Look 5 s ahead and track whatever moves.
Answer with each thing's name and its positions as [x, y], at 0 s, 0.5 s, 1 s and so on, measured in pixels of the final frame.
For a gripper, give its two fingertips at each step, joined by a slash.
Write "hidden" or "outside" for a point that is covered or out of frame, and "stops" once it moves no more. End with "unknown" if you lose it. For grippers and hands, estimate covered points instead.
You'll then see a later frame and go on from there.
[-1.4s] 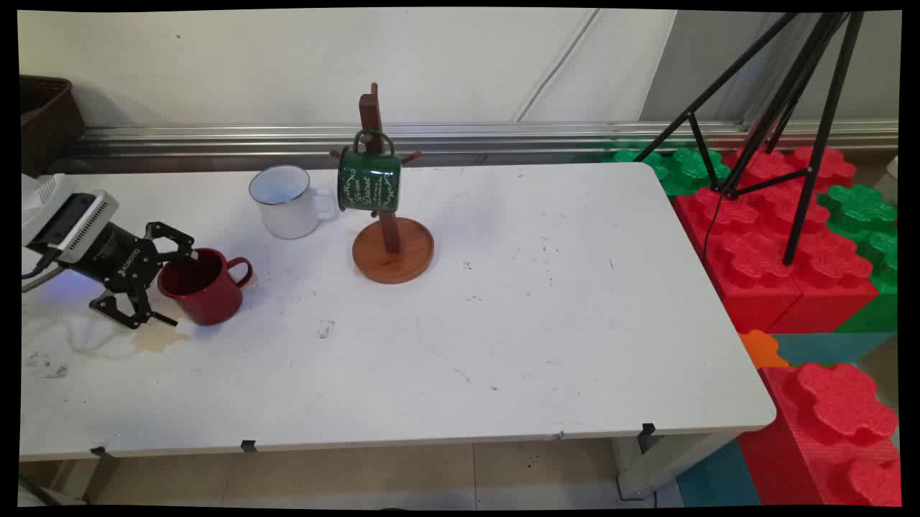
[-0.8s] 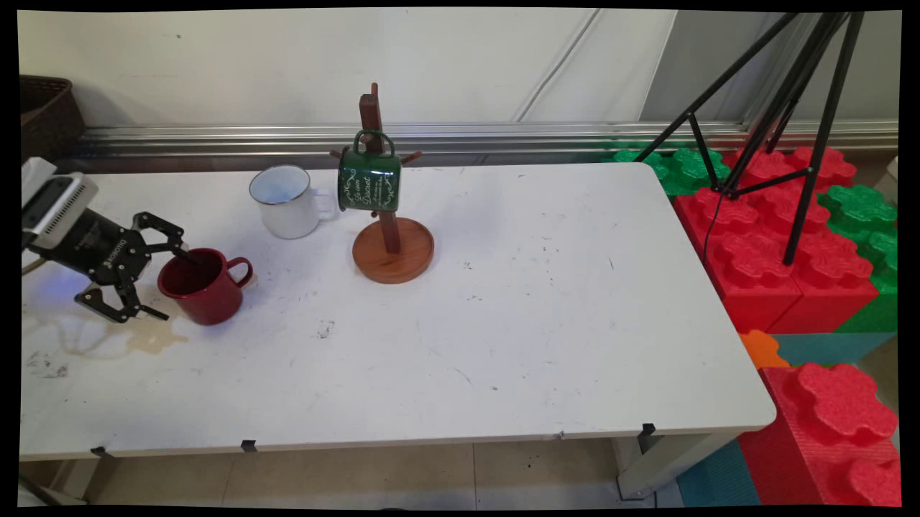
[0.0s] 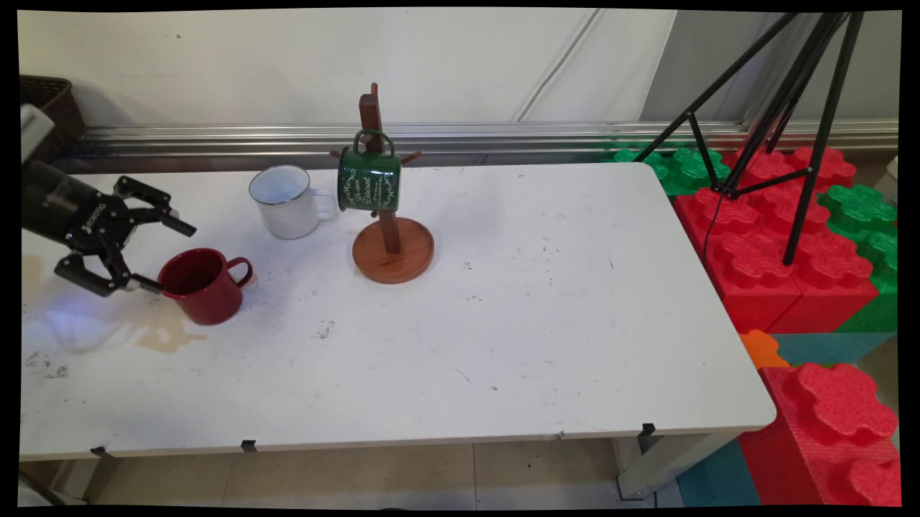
robot gripper: [194, 231]/[162, 290] [208, 212]/[179, 269] [222, 193]/[195, 247] [238, 175]/[212, 226] [272, 170]/[252, 219] [312, 173]/[297, 218] [344, 178]/[332, 220] [360, 177]/[352, 218] [374, 176]/[369, 216] [378, 176]/[375, 214] [379, 177]/[376, 211]

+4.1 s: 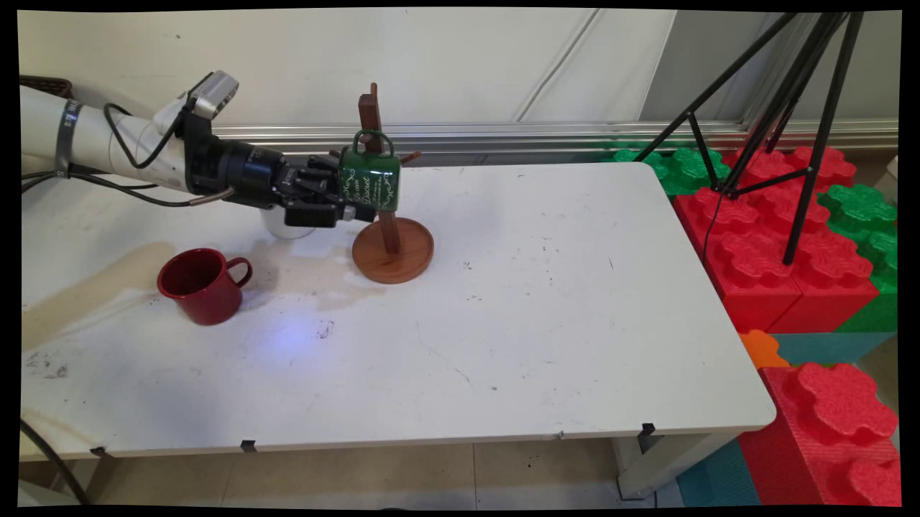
green mug: [369, 178] [370, 180] [371, 182] [367, 181] [351, 179] [326, 177] [286, 174] [250, 173] [226, 178] [209, 186] [200, 196]
robot gripper: [378, 175]/[374, 215] [379, 176]/[375, 213] [379, 178]/[376, 211] [376, 177]/[372, 208] [361, 177]/[356, 209] [336, 176]/[328, 209] [296, 172]/[286, 205] [262, 173]/[250, 206] [237, 180]/[226, 211] [220, 187]/[205, 217] [210, 195]/[194, 224]

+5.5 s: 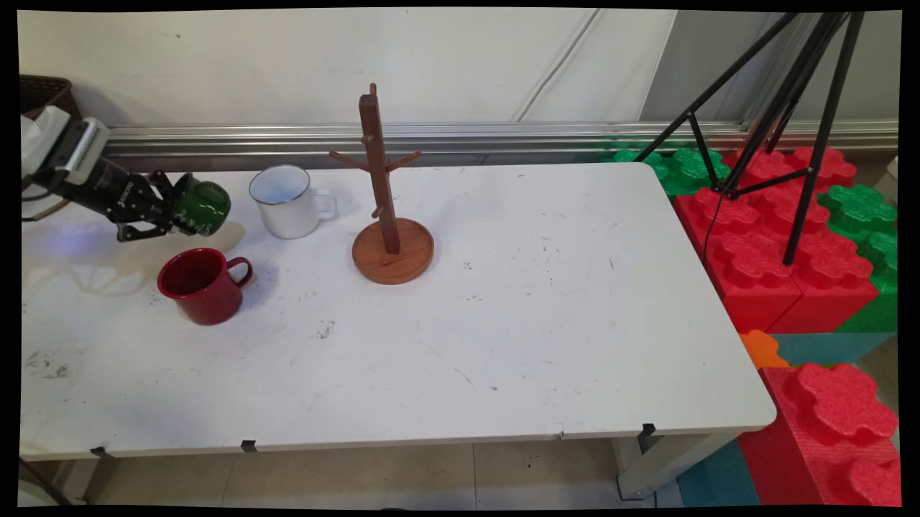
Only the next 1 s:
green mug: [200, 205] [205, 216] [211, 220]

